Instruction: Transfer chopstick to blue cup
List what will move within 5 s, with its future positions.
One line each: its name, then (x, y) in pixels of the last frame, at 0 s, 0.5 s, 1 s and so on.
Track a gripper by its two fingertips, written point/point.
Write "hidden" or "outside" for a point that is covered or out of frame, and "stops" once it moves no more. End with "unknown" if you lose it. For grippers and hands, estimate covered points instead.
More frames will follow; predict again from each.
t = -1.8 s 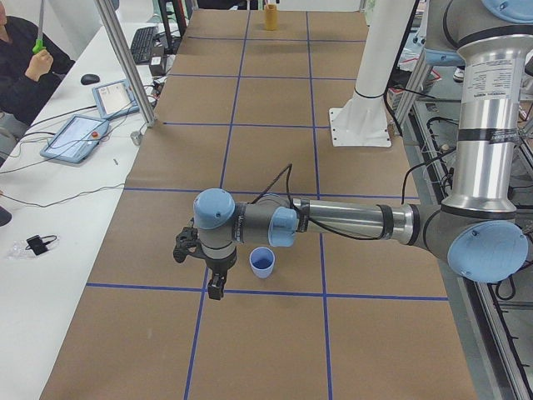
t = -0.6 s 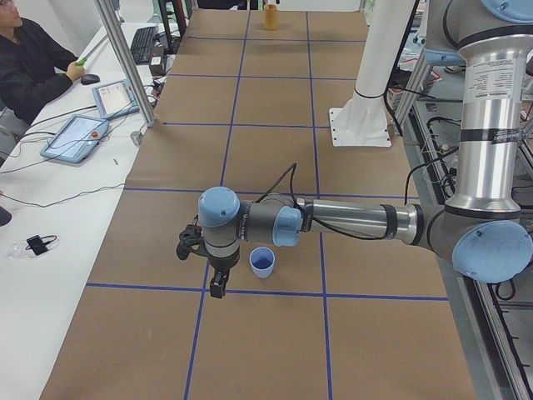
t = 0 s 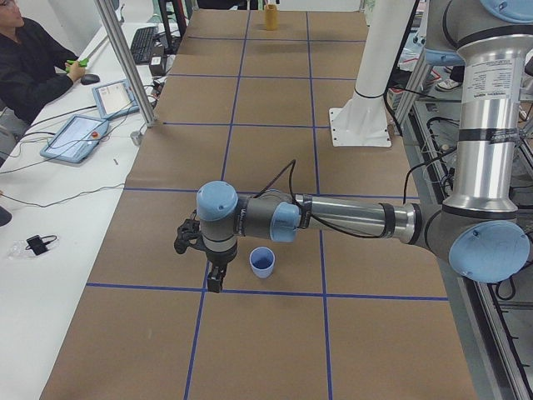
blue cup: (261, 262) (261, 262) (261, 262) (261, 262) (261, 262) (258, 257) (253, 250) (238, 197) (224, 142) (232, 130) (239, 119)
robot's left gripper: (218, 287)/(228, 259) (233, 285)/(237, 257) (252, 283)/(254, 255) (256, 284)/(257, 257) (260, 285)/(262, 258) (260, 281)/(262, 264) (252, 262)/(252, 261) (229, 210)/(229, 209) (227, 142)/(227, 141) (238, 118)/(238, 118) (242, 116)/(242, 116)

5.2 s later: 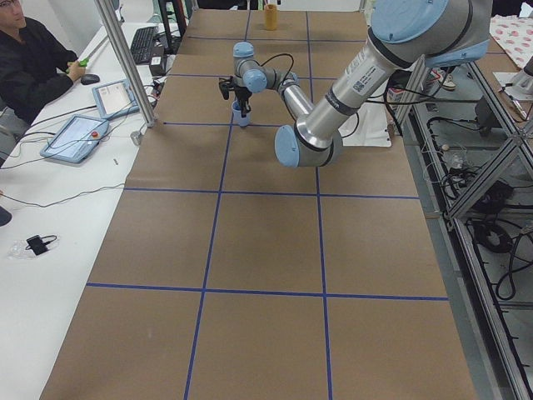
robot's left gripper: (244, 118)/(244, 117) (247, 120)/(244, 111) (242, 111)/(236, 96) (236, 106)/(232, 91) (233, 110)/(230, 95) stops
robot's right gripper: (280, 7)/(281, 0) (279, 7)/outside (278, 4)/outside (278, 7)/outside (269, 7)/outside (264, 7)/outside (265, 8)/(263, 1) (265, 7)/(263, 3) (264, 6)/(263, 4) stops

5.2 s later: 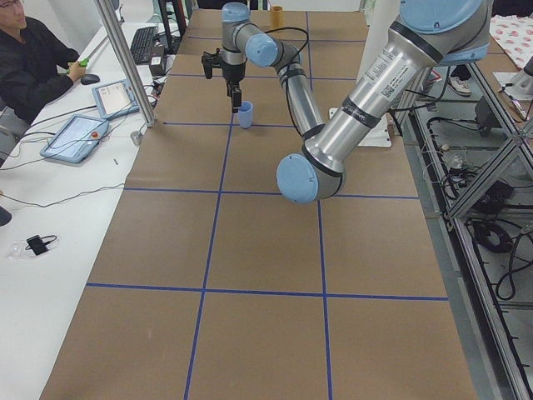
pink chopstick: hidden hidden hidden hidden hidden hidden hidden (228, 54) (231, 67) (234, 80) (236, 90)
robot's left gripper: (235, 113)/(230, 98) (235, 113)/(231, 97) (234, 113)/(230, 98) (234, 115)/(230, 100) (222, 120)/(220, 104) (206, 137)/(208, 121) (192, 169)/(198, 150) (188, 194)/(195, 173) (185, 198)/(193, 177) stops
robot's right gripper: (264, 0)/outside outside outside outside outside outside (218, 10)/(218, 10) (217, 34)/(218, 34) (216, 53)/(217, 52) (222, 65)/(223, 64) (228, 74)/(228, 73)

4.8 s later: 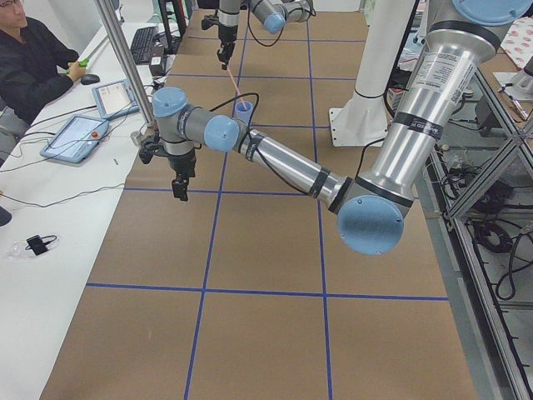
pink chopstick: (236, 87) (236, 93) (236, 99) stops
robot's left gripper: (185, 199)/(192, 178) (185, 200)/(192, 179) (185, 201)/(192, 179) (183, 201)/(190, 179) (179, 202)/(187, 180) (183, 219)/(192, 196) (185, 241)/(193, 216) (198, 268)/(209, 241) (199, 282)/(210, 254) (192, 285)/(202, 257) (193, 287)/(203, 258)
robot's right gripper: (225, 70)/(226, 69) (230, 76)/(231, 76) (231, 81)/(232, 80) (229, 80)/(235, 73) (232, 49)/(237, 41) (242, 20)/(244, 13) (251, 13)/(255, 5) (261, 7)/(262, 0) stops

